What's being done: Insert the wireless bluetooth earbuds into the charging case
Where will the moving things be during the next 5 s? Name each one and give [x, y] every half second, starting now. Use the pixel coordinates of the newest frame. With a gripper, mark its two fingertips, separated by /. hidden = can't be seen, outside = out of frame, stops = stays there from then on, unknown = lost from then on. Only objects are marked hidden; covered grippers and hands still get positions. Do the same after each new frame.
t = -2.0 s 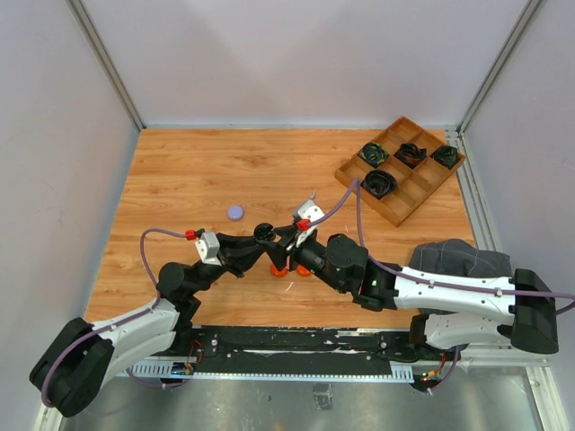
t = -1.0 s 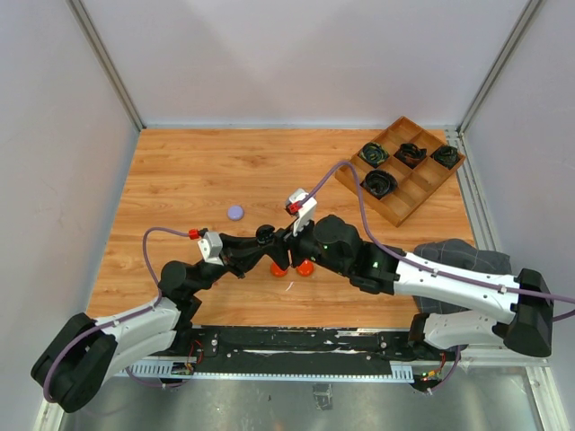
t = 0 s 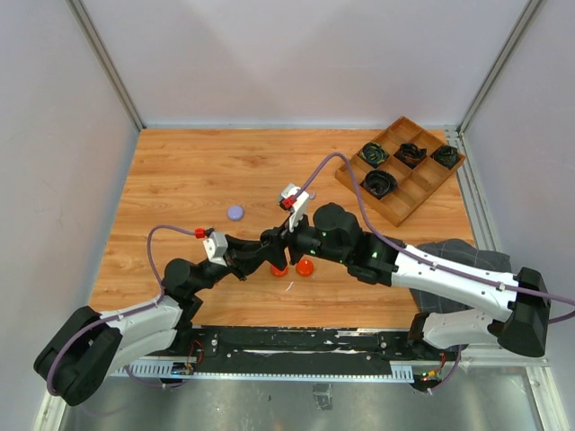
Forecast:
black charging case: [270, 237] [276, 241] [284, 238] [283, 239] [271, 248] [261, 258] [270, 260] stops
robot's left gripper: [271, 244]/[274, 249] [278, 249]/[280, 253] [286, 245]/[288, 249] [285, 246]/[287, 248] [265, 252]/[268, 251] [260, 265]/[265, 264] [265, 267]/[278, 262] [236, 238]/[262, 231] [218, 213]/[245, 209] [224, 215]/[247, 213] [230, 220]/[245, 219]
robot's right gripper: [257, 251]/[270, 235] [272, 245]/[284, 222] [276, 258]/[283, 236] [287, 253]/[297, 230] [318, 245]/[340, 230] [331, 230]/[357, 219] stops

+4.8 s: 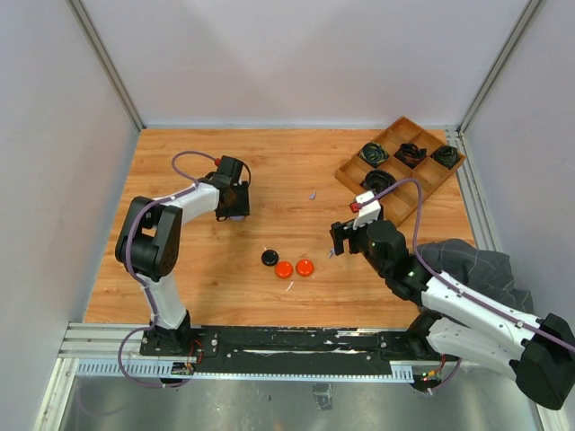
lavender charging case: [237, 213] [256, 220] [274, 228] [287, 235] [294, 239] [296, 239] [298, 235] [295, 234] [291, 239] [290, 244] [290, 247]
robot's left gripper: [229, 215]/[245, 214] [241, 225]/[256, 224] [266, 230]/[281, 232] [282, 231]/[295, 241] [291, 233]/[303, 247] [295, 234]/[307, 248] [291, 234]/[306, 256] [285, 231]/[295, 254] [292, 238]/[294, 256] [293, 247]/[293, 255] [292, 251]/[292, 257]
robot's right gripper: [331, 229]/[358, 218] [326, 233]/[352, 220] [320, 234]/[343, 218] [311, 234]/[331, 218] [299, 241]/[313, 229] [297, 243]/[302, 239] [299, 237]/[303, 232] [297, 238]/[299, 232] [293, 243]/[294, 236] [293, 249]/[294, 243] [293, 252]/[293, 246]

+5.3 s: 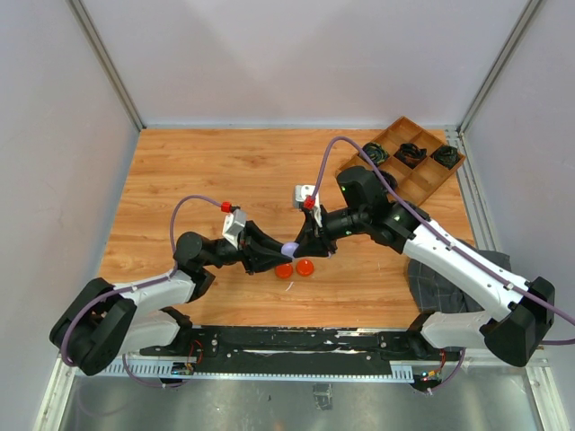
lavender charging case: [289, 250] [288, 250] [287, 250] [287, 249] [283, 244] [279, 242] stops
robot's left gripper: [292, 253]/[292, 259] [291, 253]/[291, 260] [288, 251]/[288, 258] [288, 255]/[288, 261] [279, 250]/[281, 257] stops
robot's right gripper: [293, 254]/[293, 247] [293, 253]/[293, 242] [292, 250]/[294, 232] [293, 241]/[298, 220] [304, 228]/[320, 209] [320, 239]/[338, 230] [328, 249]/[342, 246] [325, 253]/[335, 250] [326, 253]/[334, 251] [325, 253]/[332, 251] [321, 247]/[325, 245]

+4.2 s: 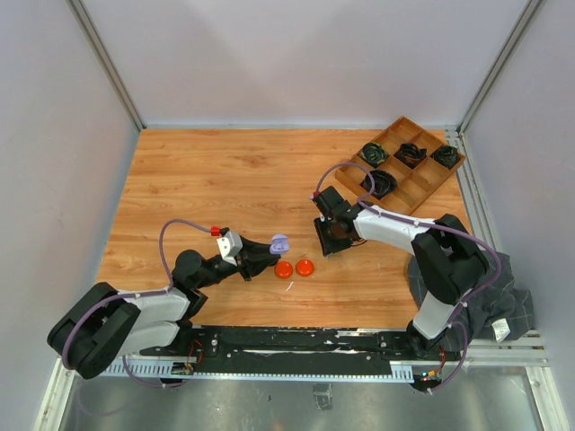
lavender charging case: [279, 243] [278, 241] [276, 239] [275, 238] [274, 237] [274, 237] [273, 237] [273, 235] [267, 227] [260, 224] [260, 225]
robot's left gripper: [278, 248]/[280, 254] [278, 248]/[281, 254] [275, 245]/[278, 251] [274, 241]/[276, 248] [274, 241]/[276, 248] [274, 242]/[277, 248] [274, 241]/[276, 247] [273, 239]/[276, 245] [267, 232]/[271, 236] [259, 229]/[264, 232] [259, 229]/[263, 233]
robot's right gripper: [325, 253]/[333, 251] [326, 252]/[330, 251] [315, 236]/[319, 234] [299, 233]/[303, 230] [281, 233]/[284, 229] [276, 232]/[280, 228] [274, 233]/[278, 230] [270, 239]/[280, 229] [281, 223]/[298, 209] [304, 202]/[320, 194] [306, 195]/[317, 191]

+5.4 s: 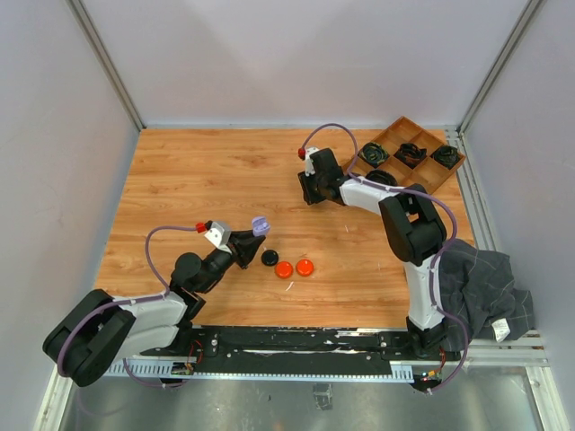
robot's right gripper: [305, 199]/[312, 196] [305, 200]/[312, 197] [305, 195]/[310, 193] [311, 200]/[314, 199] [332, 239]/[336, 237] [335, 252]/[344, 248] [334, 249]/[342, 244] [334, 249]/[338, 247] [328, 242]/[332, 239] [307, 225]/[311, 221] [285, 228]/[289, 224]

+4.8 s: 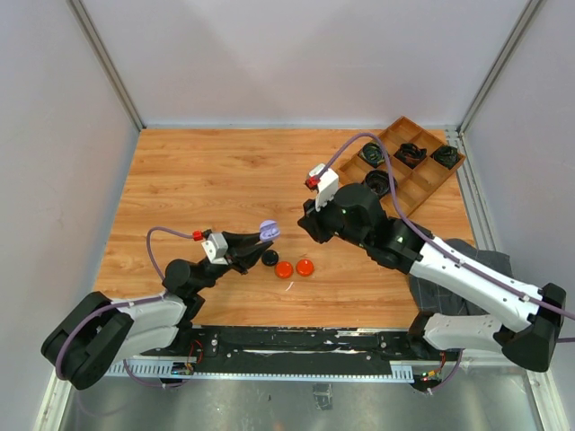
lavender charging case: [269, 231] [269, 232] [269, 233] [269, 231] [269, 231] [268, 230] [268, 229] [267, 229] [269, 234] [273, 242] [278, 249]
robot's left gripper: [268, 234]/[272, 240] [269, 235]/[272, 241] [269, 236]/[273, 242] [269, 235]/[272, 241] [268, 234]/[272, 240] [268, 234]/[272, 240] [268, 233]/[271, 239] [267, 233]/[271, 239] [269, 234]/[272, 240] [273, 241]/[276, 247] [278, 251]/[280, 258]
robot's right gripper: [299, 221]/[303, 218] [271, 230]/[275, 226] [266, 232]/[269, 228] [266, 232]/[270, 228] [268, 232]/[271, 228] [269, 232]/[274, 229] [268, 234]/[275, 231] [264, 239]/[272, 233] [256, 241]/[264, 233] [266, 233]/[279, 217] [274, 248]/[285, 222]

